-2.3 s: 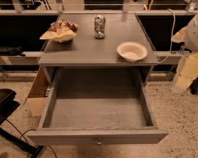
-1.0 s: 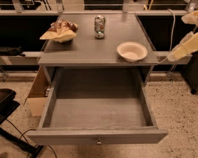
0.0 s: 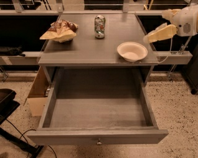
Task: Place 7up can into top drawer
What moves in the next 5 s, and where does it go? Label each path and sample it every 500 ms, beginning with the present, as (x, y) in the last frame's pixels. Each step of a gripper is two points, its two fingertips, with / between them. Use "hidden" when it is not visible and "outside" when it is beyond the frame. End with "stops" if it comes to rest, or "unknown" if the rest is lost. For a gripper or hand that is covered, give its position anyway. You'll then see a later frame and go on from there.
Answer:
7up can: (100, 27) (100, 27) (100, 27) (100, 27) (100, 27) (100, 27) (100, 27) (98, 27) (96, 28) (95, 28) (96, 25)
robot gripper: (144, 39)/(162, 14) (141, 38)/(159, 14) (132, 33)/(149, 13) (119, 27)/(138, 12) (104, 23)/(123, 11) (94, 25)/(113, 12) (86, 27)/(105, 14) (87, 26)/(101, 16) (88, 25)/(96, 18) (89, 24)/(93, 19) (90, 21)/(94, 16)

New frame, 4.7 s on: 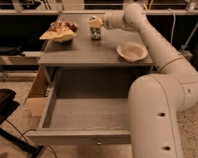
7up can: (95, 27) (96, 23) (97, 21) (100, 27) (106, 36) (104, 44) (103, 45) (97, 59) (88, 84) (91, 93) (93, 97)
robot gripper: (89, 23)/(93, 19) (91, 19)/(94, 14) (91, 17)/(95, 10) (94, 24)/(98, 15) (98, 35)/(105, 21) (97, 44)/(103, 29) (97, 45)/(102, 31) (90, 60)/(95, 46) (81, 86)/(84, 71) (85, 95)/(89, 82) (88, 100)/(91, 86)

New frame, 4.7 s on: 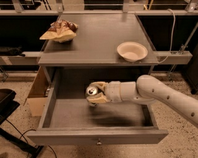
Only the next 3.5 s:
7up can: (93, 96) (94, 97) (95, 99) (96, 100) stops
robot gripper: (87, 98)/(90, 85) (88, 100)/(91, 87) (89, 102)/(92, 88) (91, 108)/(96, 85) (93, 114)/(99, 80) (95, 115)/(99, 78) (106, 116)/(104, 74) (116, 116)/(109, 71)

